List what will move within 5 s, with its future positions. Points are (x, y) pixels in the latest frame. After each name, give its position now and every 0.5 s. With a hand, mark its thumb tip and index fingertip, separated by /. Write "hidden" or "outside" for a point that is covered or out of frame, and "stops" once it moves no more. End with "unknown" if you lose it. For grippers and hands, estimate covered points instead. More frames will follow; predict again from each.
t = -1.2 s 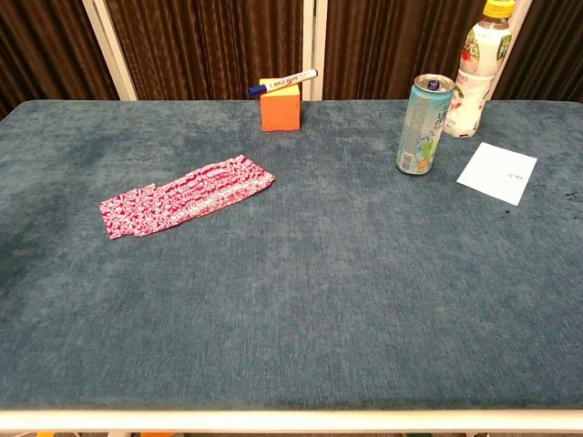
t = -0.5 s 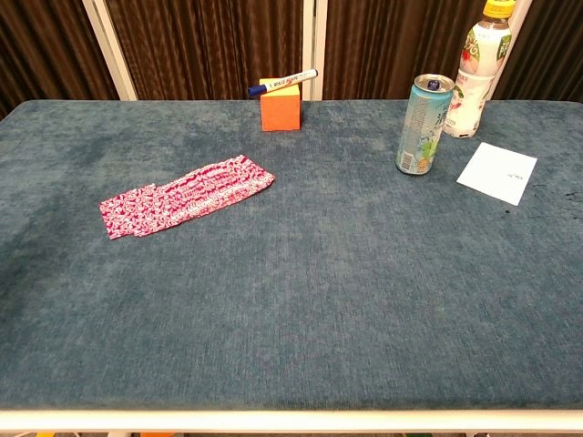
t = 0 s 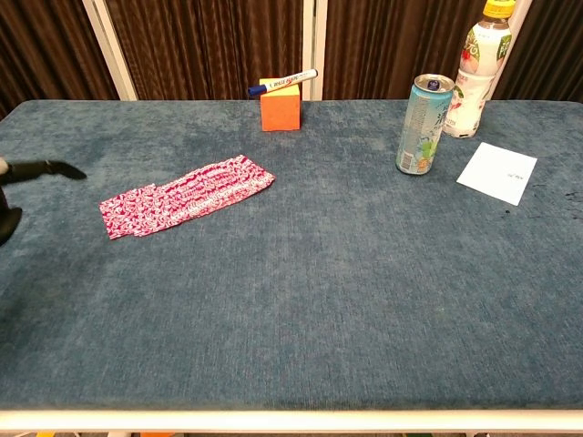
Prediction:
red and white patterned playing card: (123, 215) (123, 215) (122, 211) (104, 199) (74, 184) hidden (68, 181) stops
red and white patterned playing card: (141, 208) (141, 208) (141, 208) (141, 208) (141, 208) (141, 208) (140, 210) (134, 221) (130, 229) (136, 233) (146, 239)
five-fingered robot hand: (18, 210)/(86, 177) (66, 235)/(120, 210) (76, 234)/(123, 213) (61, 225)/(105, 206) (38, 202)/(77, 184) (82, 202)/(125, 181) (107, 219)/(150, 197) (96, 241)/(143, 220) (77, 246)/(128, 221) (77, 250)/(128, 225) (90, 261)/(140, 238)

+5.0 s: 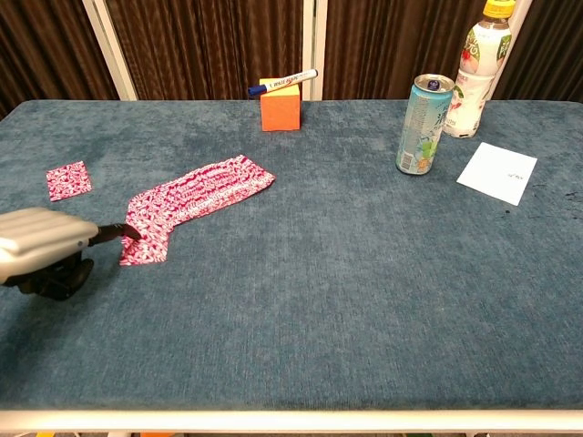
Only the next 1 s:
red and white patterned playing card: (146, 239) (187, 282) (204, 299)
five-fingered robot hand: (90, 261)/(140, 238) (120, 302)/(180, 274) (84, 202)/(137, 167)

